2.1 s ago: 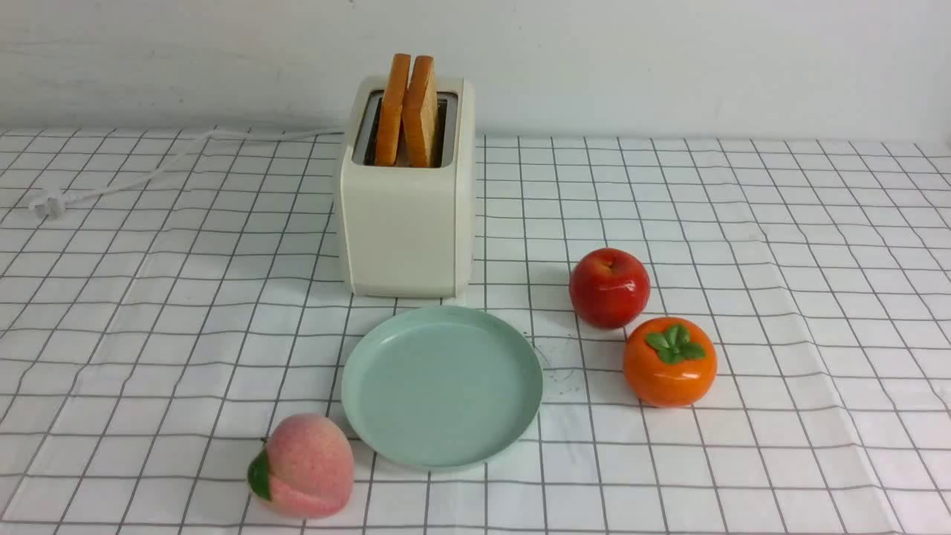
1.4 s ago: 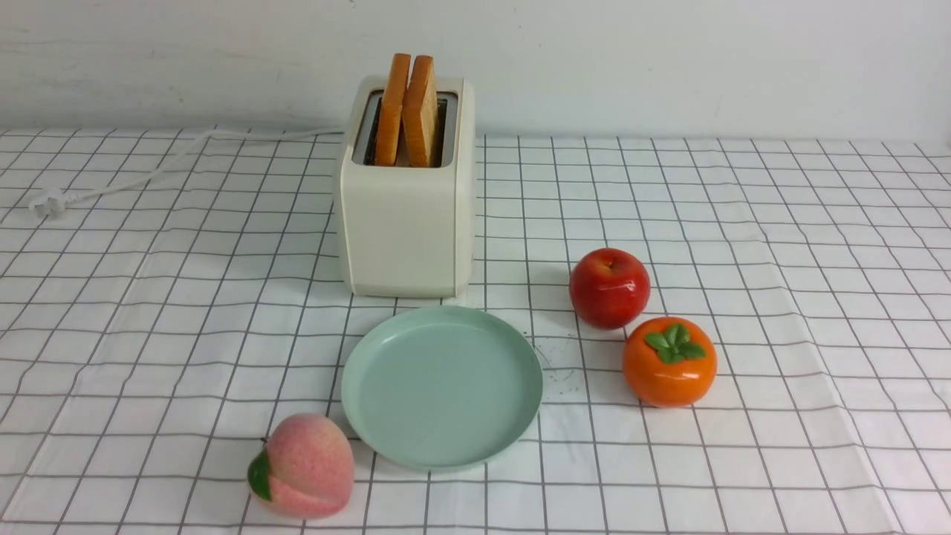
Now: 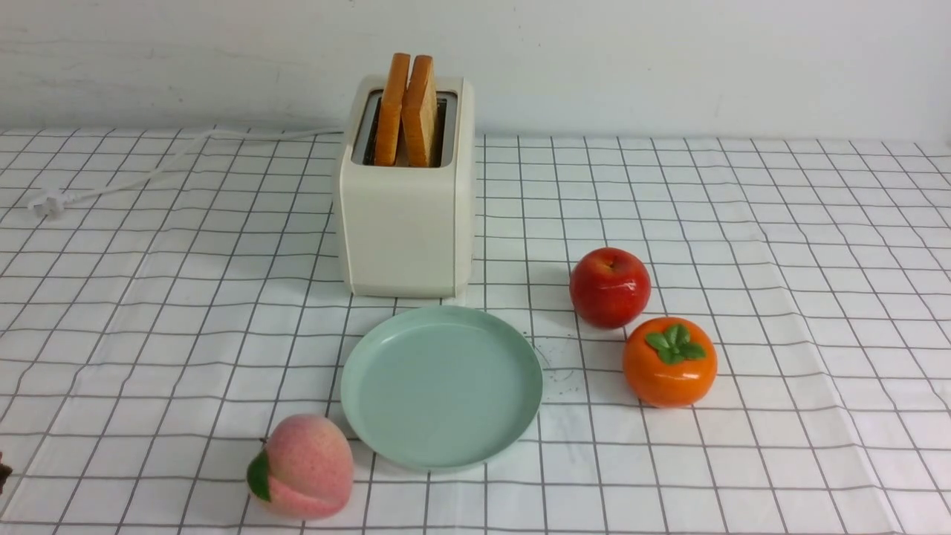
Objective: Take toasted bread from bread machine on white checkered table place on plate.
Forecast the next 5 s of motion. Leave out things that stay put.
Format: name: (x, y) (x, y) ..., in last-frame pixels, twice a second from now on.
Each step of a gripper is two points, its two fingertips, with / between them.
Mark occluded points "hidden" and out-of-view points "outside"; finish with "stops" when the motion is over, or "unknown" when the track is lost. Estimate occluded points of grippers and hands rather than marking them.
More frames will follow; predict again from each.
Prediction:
toasted bread slice: (392, 120) (392, 120) (392, 120) (389, 120) (385, 119) (382, 119) (351, 59) (341, 67) (418, 311) (481, 410) (465, 376)
robot's left gripper: outside (144, 415)/(144, 415) (339, 161)/(343, 161) (359, 140)/(397, 142) (366, 98)/(400, 103) (381, 89)/(384, 90) outside outside (364, 264)/(368, 263) (433, 358)/(436, 358) (410, 343)/(413, 343)

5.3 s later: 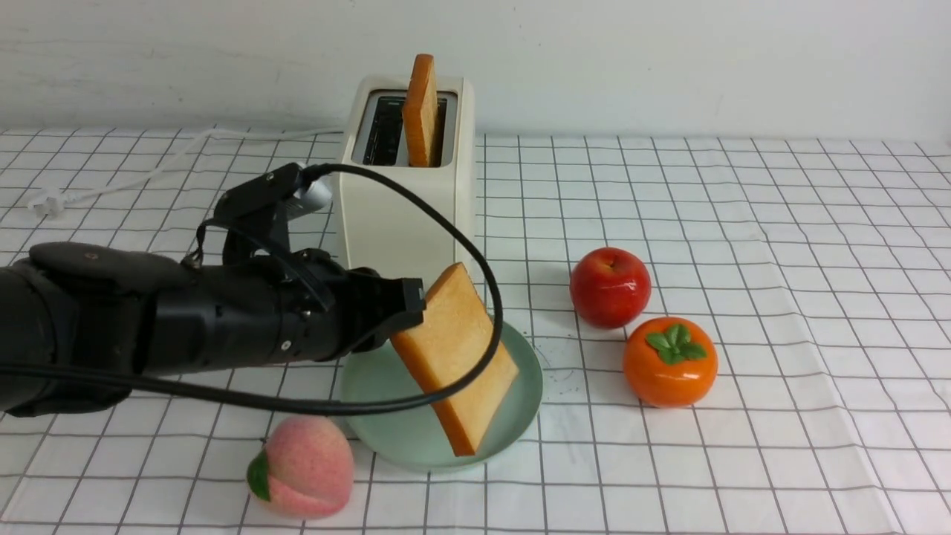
toasted bread slice: (455, 357) (461, 369) (460, 383) (452, 391) stops
toasted bread slice: (421, 122) (421, 122) (421, 122) (421, 122) (421, 122) (421, 122) (421, 122) (421, 122) (424, 122) (426, 122) (430, 98)
robot's left gripper: (412, 312)/(415, 311) (422, 341)/(425, 340) (403, 343)/(420, 342) (333, 236)/(396, 231) (295, 216)/(295, 216) (241, 281)/(241, 281) (215, 277)/(215, 277) (81, 209)/(81, 209) (98, 215)/(98, 215) stops
robot's right gripper: outside outside outside outside (828, 276)/(835, 275) (545, 141)/(554, 139) (396, 88)/(442, 85) (385, 85)/(436, 83) (407, 102)/(437, 99) (418, 104)/(430, 103) (423, 78)/(436, 77)

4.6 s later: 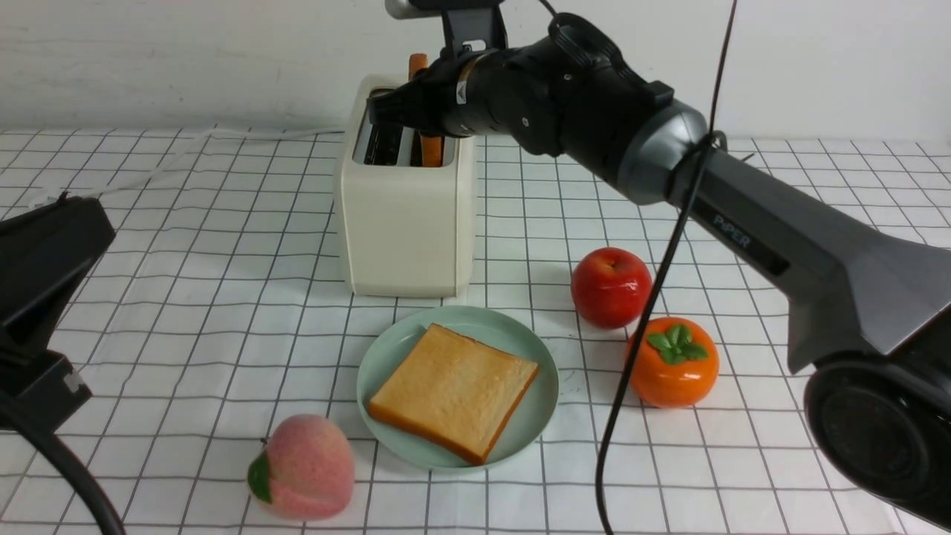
toasted bread slice: (426, 122) (431, 92) (445, 112) (436, 261) (434, 336) (436, 360) (444, 375) (459, 392) (467, 401) stops
robot's left gripper: (99, 215)/(99, 215) (101, 216)/(101, 216) (147, 299)/(147, 299) (179, 351)/(179, 351) (214, 424)/(214, 424) (215, 430)/(215, 430) (215, 430)/(215, 430) (215, 430)/(215, 430) (195, 382)/(195, 382) (17, 319)/(17, 319) (24, 435)/(25, 435)
robot's right gripper: (418, 104)/(430, 103) (426, 61)/(439, 60) (434, 65)/(448, 63) (428, 229)/(440, 227) (464, 274)/(471, 278) (469, 292)/(476, 296) (462, 318)/(483, 329) (497, 301)/(536, 303) (660, 208)/(668, 207) outside outside

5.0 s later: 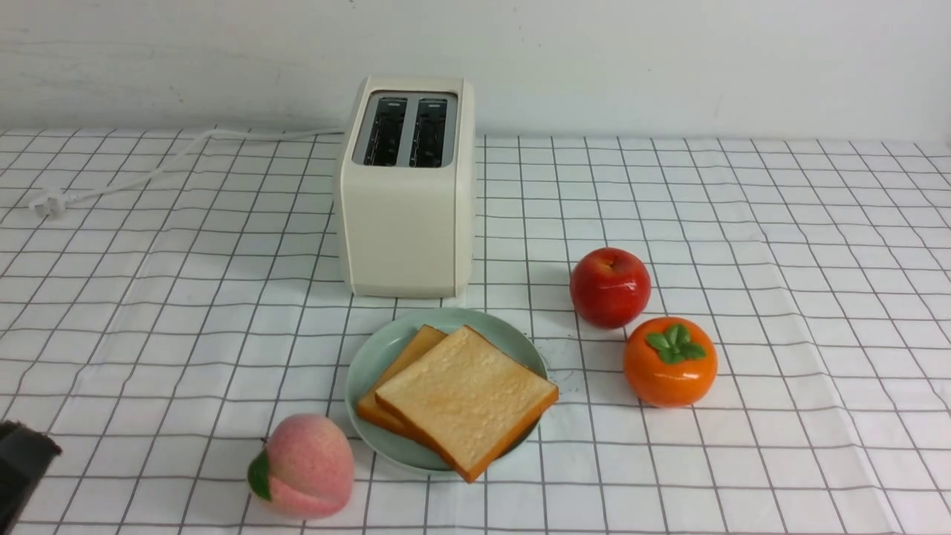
robot's left gripper: (24, 435)/(25, 435) (72, 476)/(72, 477) (70, 476)/(72, 477) (69, 475)/(72, 476) (68, 475)/(73, 477) (68, 475)/(73, 477) (55, 470)/(61, 471) (108, 485)/(108, 485) outside outside outside

